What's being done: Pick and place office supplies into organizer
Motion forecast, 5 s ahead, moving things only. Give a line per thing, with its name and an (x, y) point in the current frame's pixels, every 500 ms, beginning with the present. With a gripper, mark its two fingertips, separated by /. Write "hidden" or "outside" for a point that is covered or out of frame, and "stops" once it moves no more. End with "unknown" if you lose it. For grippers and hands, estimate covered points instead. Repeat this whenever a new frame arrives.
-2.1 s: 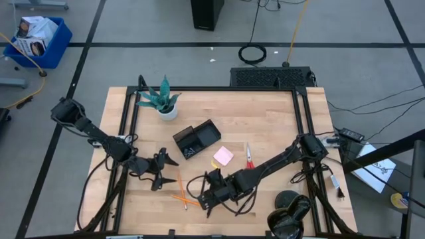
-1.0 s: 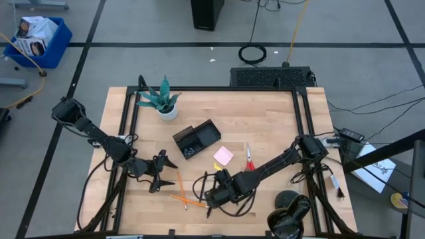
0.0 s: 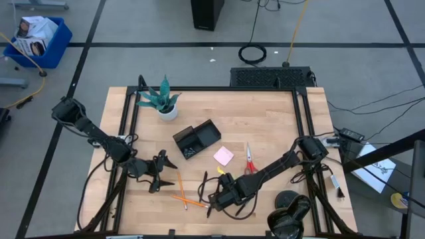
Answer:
robot's right gripper: (218, 200)/(228, 197) (218, 202)/(227, 198) (222, 197)/(230, 193) (225, 193)/(233, 189) (228, 194)/(235, 190) (227, 190)/(233, 187) (223, 181)/(228, 178) (220, 172)/(225, 169) (213, 165)/(218, 162) (195, 154)/(199, 150) (193, 145)/(197, 141)

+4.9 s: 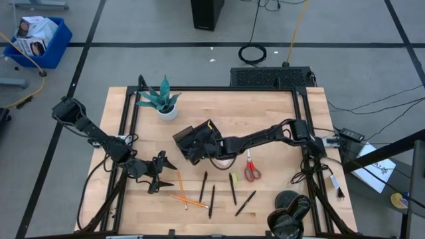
robot's right gripper: (194, 146)/(198, 142) (190, 146)/(195, 142) (188, 146)/(194, 141) (186, 176)/(189, 169) (181, 200)/(183, 192) (190, 206)/(192, 197) (191, 206)/(192, 199) (189, 206)/(190, 200) (191, 205)/(192, 199) (193, 202)/(193, 201) (192, 197)/(192, 197)

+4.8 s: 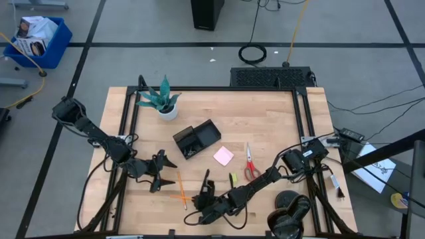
orange pencil: (189, 199) (187, 194) (187, 192) (186, 189) (185, 186) (185, 186) (185, 185) (185, 178) (185, 177) stops
robot's left gripper: (177, 167)/(175, 182) (175, 179)/(172, 191) (174, 182)/(173, 190) (169, 184)/(171, 191) (170, 186)/(170, 189) (171, 188)/(171, 189) (171, 188)/(171, 188) (176, 182)/(176, 183) stops
robot's right gripper: (192, 199)/(192, 197) (191, 195)/(191, 194) (190, 189)/(190, 187) (188, 188)/(188, 187) (186, 186)/(186, 185) (185, 185)/(185, 184) (185, 183)/(185, 180) (184, 181)/(185, 175) (204, 175)/(206, 167) (217, 168)/(217, 157) (199, 176)/(199, 161)

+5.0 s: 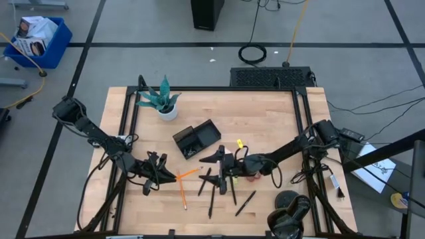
orange pencil: (185, 174) (185, 173) (185, 173) (186, 173) (196, 174) (214, 176) (218, 177) stops
orange pencil: (182, 191) (182, 191) (182, 191) (182, 191) (176, 193) (165, 198) (154, 202) stops
robot's left gripper: (177, 180)/(176, 180) (177, 178)/(177, 179) (177, 178)/(177, 179) (177, 178)/(177, 179) (179, 174)/(178, 178) (179, 170)/(177, 181) stops
robot's right gripper: (199, 176)/(199, 161) (194, 176)/(193, 161) (192, 174)/(192, 164) (192, 170)/(192, 168) (192, 169)/(192, 167) (192, 166)/(192, 166) (192, 167)/(192, 167) (198, 177)/(198, 177) (209, 178)/(210, 171) (216, 179)/(217, 172) (220, 178)/(221, 171)

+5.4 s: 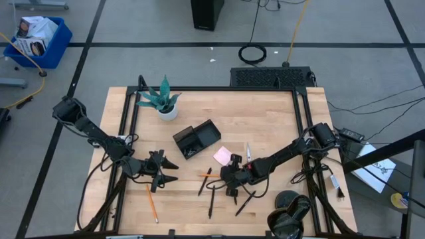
orange pencil: (218, 177) (213, 179) (208, 182) (202, 183) (201, 180) (201, 179) (202, 182) (201, 183) (199, 180) stops
robot's left gripper: (179, 168)/(178, 178) (179, 168)/(178, 177) (181, 171)/(181, 176) (181, 173)/(182, 174) (181, 177)/(184, 179) (185, 186)/(187, 188) (185, 186)/(187, 188) (189, 182)/(190, 183) (190, 184)/(191, 185) (189, 189)/(190, 190) (190, 190)/(190, 190)
robot's right gripper: (223, 176)/(223, 173) (219, 176)/(219, 175) (211, 180)/(211, 179) (207, 182)/(207, 181) (206, 179)/(205, 178) (204, 177)/(204, 176) (204, 180)/(204, 179) stops

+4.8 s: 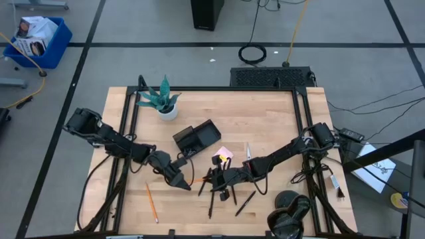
orange pencil: (199, 180) (198, 181) (199, 181) (202, 174) (205, 168) (207, 165) stops
robot's left gripper: (190, 189)/(191, 189) (189, 191)/(189, 191) (189, 190)/(189, 190) (195, 184)/(195, 185) (200, 176)/(200, 176) (200, 173)/(200, 174) stops
robot's right gripper: (203, 180)/(203, 179) (202, 182)/(201, 180) (202, 180)/(201, 175) (216, 168)/(216, 162) (227, 166)/(226, 155) (220, 163)/(219, 150) (215, 165)/(214, 153) (215, 160)/(215, 158) (215, 158)/(215, 158) (216, 160)/(216, 157) (215, 163)/(214, 154)

